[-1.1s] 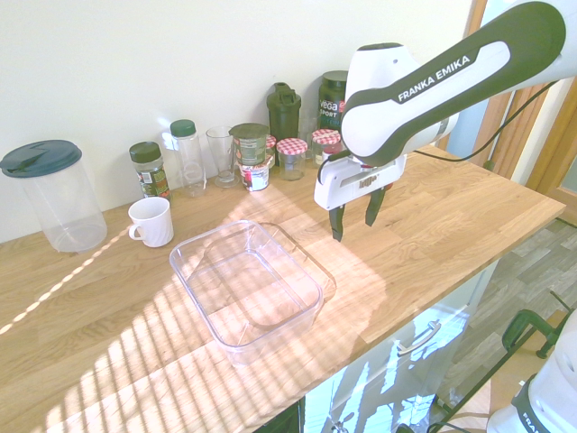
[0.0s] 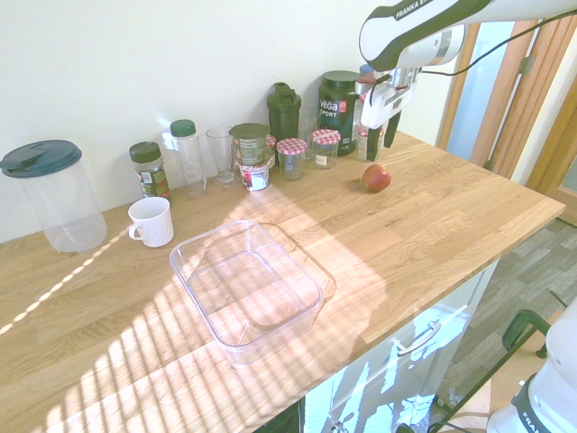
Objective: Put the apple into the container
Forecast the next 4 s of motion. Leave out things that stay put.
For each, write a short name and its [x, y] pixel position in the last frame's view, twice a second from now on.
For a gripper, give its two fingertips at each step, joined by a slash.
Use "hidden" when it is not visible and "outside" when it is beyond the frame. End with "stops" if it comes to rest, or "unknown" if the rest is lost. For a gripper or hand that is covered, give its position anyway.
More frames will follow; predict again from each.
red apple: [376, 178] [372, 174] [372, 174] [365, 174] [336, 152] [293, 168] [261, 228] [253, 263] [257, 278]
robot gripper: [371, 161]/[388, 147] [380, 182]/[394, 168] [372, 184]/[387, 171] [364, 185]/[377, 172] [336, 164]/[349, 151] [293, 184]/[307, 165] [261, 248]/[277, 222] [252, 283]/[270, 256] [255, 297]/[273, 270]

